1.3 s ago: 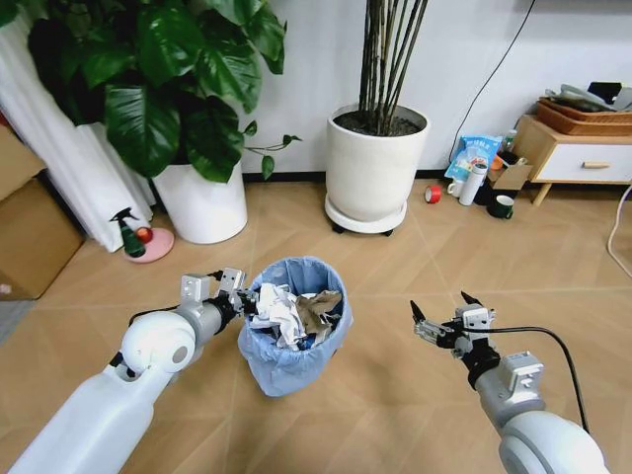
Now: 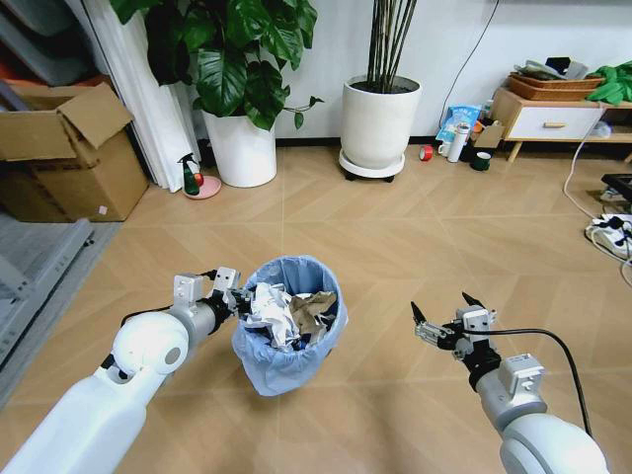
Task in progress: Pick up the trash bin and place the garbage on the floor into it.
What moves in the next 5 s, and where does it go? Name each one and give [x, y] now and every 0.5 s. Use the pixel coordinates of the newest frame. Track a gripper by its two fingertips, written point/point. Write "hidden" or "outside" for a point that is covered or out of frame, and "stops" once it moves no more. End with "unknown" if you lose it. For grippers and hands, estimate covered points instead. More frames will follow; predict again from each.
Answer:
trash bin with blue liner: [290, 324] [290, 322] [291, 324] [290, 325] [289, 325] [288, 327] [281, 327] [266, 324] [250, 322] [238, 316] [234, 311]
robot's left gripper: [258, 289]/[259, 289] [258, 288]/[258, 288] [258, 289]/[258, 289] [258, 291]/[258, 291] [257, 291]/[257, 291] [256, 293]/[256, 293] [248, 292]/[248, 292] [223, 297]/[223, 297] [199, 310]/[199, 310] [203, 312]/[203, 312] [198, 307]/[198, 307]
robot's right gripper: [459, 295]/[415, 304] [461, 296]/[417, 304] [461, 298]/[417, 306] [460, 300]/[417, 307] [459, 302]/[416, 310] [457, 306]/[414, 313] [458, 304]/[414, 311] [456, 305]/[413, 312] [456, 307]/[414, 316] stops

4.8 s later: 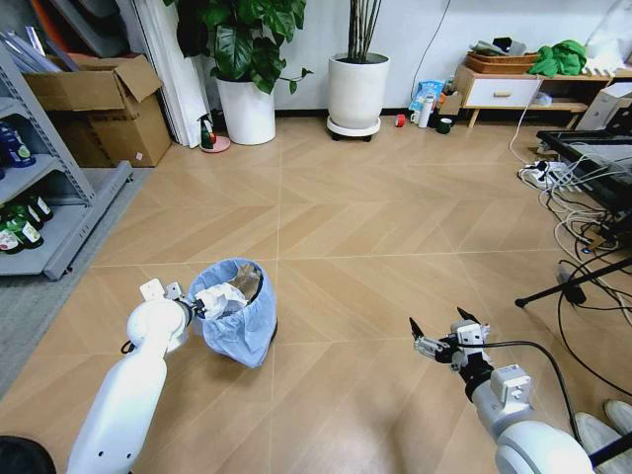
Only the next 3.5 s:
trash bin with blue liner: [234, 311] [235, 312] [239, 323] stops
robot's left gripper: [198, 308]/[198, 308] [201, 309]/[201, 309] [197, 314]/[208, 308] [187, 310]/[213, 297] [164, 262]/[200, 253] [146, 297]/[192, 297] [161, 306]/[210, 305] [161, 304]/[211, 303]
robot's right gripper: [454, 310]/[413, 320] [454, 310]/[413, 319] [457, 308]/[416, 316] [457, 310]/[415, 317] [464, 303]/[421, 310] [523, 296]/[473, 294] [515, 276]/[461, 277] [489, 273]/[436, 276]

